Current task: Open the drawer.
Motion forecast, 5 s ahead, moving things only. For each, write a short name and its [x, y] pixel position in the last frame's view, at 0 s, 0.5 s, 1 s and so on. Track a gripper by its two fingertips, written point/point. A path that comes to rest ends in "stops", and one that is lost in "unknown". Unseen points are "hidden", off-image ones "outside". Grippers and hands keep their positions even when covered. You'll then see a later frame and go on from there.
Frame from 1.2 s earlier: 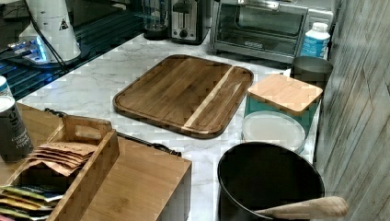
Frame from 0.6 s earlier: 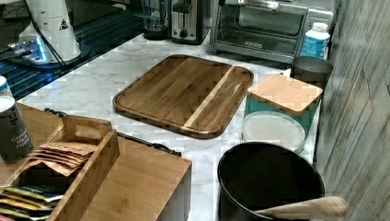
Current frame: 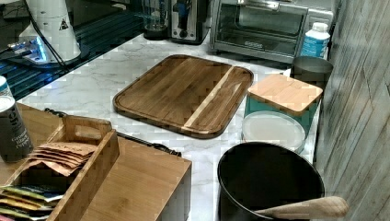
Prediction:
black robot gripper: outside outside outside [103, 91]/[139, 80] [108, 118]/[136, 108] [108, 128]/[135, 120] [105, 126]/[135, 121] [101, 124]/[135, 122] [98, 126]/[136, 125] [95, 133]/[136, 133] [94, 133]/[136, 133]

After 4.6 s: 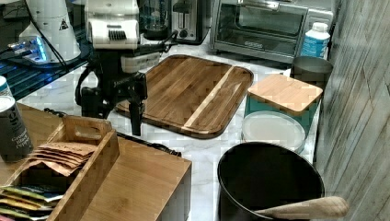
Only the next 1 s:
wooden drawer with black handle: [110, 139] [110, 139] [117, 131]
black robot gripper: [94, 134]/[136, 135] [94, 132]/[135, 133] [107, 127]/[147, 125]

